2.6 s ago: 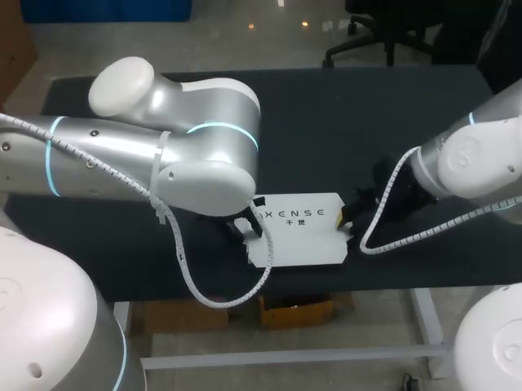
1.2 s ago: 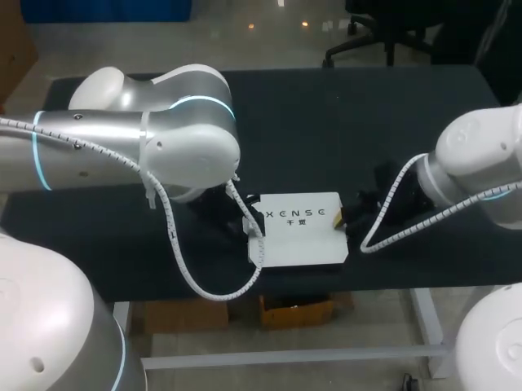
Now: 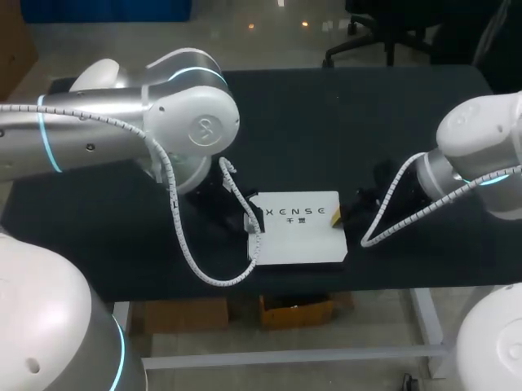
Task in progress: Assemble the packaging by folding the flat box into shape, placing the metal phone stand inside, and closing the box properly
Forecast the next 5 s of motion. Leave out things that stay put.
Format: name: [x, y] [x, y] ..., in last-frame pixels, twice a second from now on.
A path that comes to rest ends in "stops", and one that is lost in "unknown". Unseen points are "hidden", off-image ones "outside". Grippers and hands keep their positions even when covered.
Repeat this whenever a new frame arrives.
robot's left gripper: [253, 228] [253, 226] [253, 224] [253, 223] [253, 222] [253, 221] [254, 220] [255, 217] [256, 214] [256, 212] [256, 209]
robot's right gripper: [345, 225] [345, 224] [344, 223] [344, 220] [343, 220] [344, 219] [344, 218] [344, 216] [344, 215] [343, 213] [343, 211]

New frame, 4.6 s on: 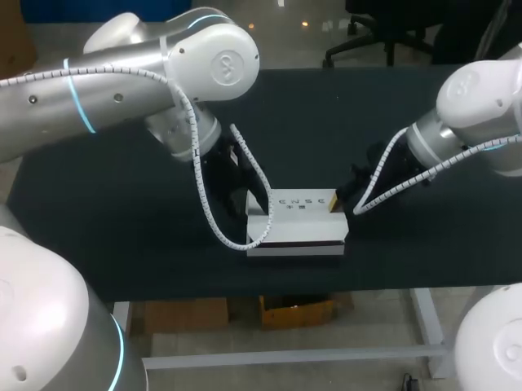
robot's left gripper: [256, 211] [256, 208] [256, 206] [256, 203] [256, 202] stops
robot's right gripper: [343, 212] [342, 210] [342, 208] [342, 206] [342, 205] stops

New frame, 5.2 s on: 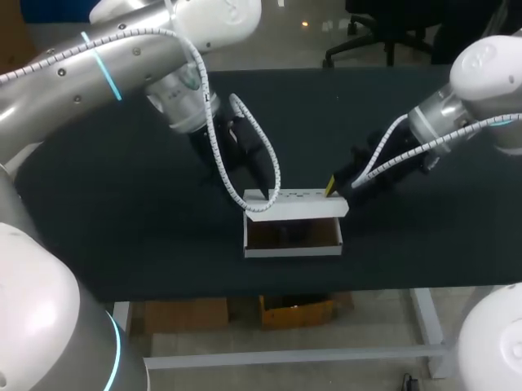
robot's left gripper: [254, 198] [255, 196] [254, 194] [254, 192] [254, 192] [254, 190] [255, 188] [255, 187] [255, 185] [253, 189] [252, 195]
robot's right gripper: [340, 199] [340, 197] [339, 195] [339, 191] [339, 190] [338, 190] [336, 190] [335, 189] [336, 189] [336, 191] [335, 194]

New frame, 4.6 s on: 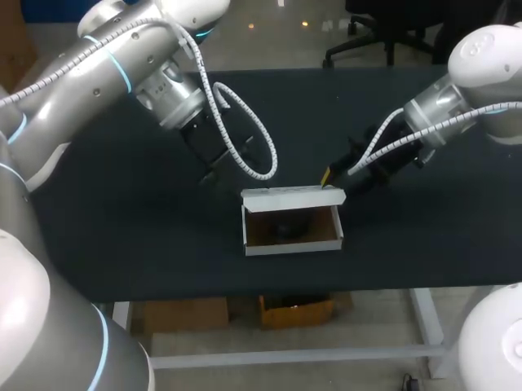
robot's left gripper: [253, 190] [251, 196] [249, 198] [246, 195] [247, 197] [245, 199] [239, 189] [243, 182] [257, 184] [262, 192] [267, 203]
robot's right gripper: [336, 192] [335, 194] [336, 198] [336, 201] [336, 205] stops

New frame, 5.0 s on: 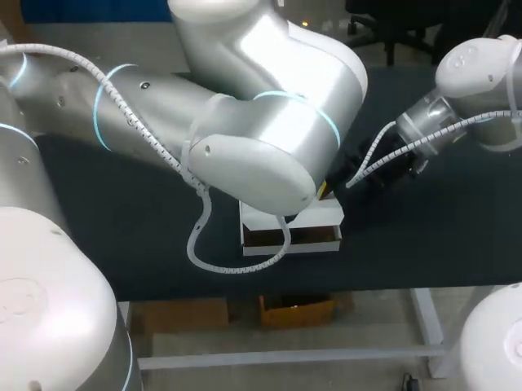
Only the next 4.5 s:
robot's left gripper: [267, 203] [269, 203] [268, 203] [267, 198] [261, 190] [257, 194] [262, 196] [266, 201] stops

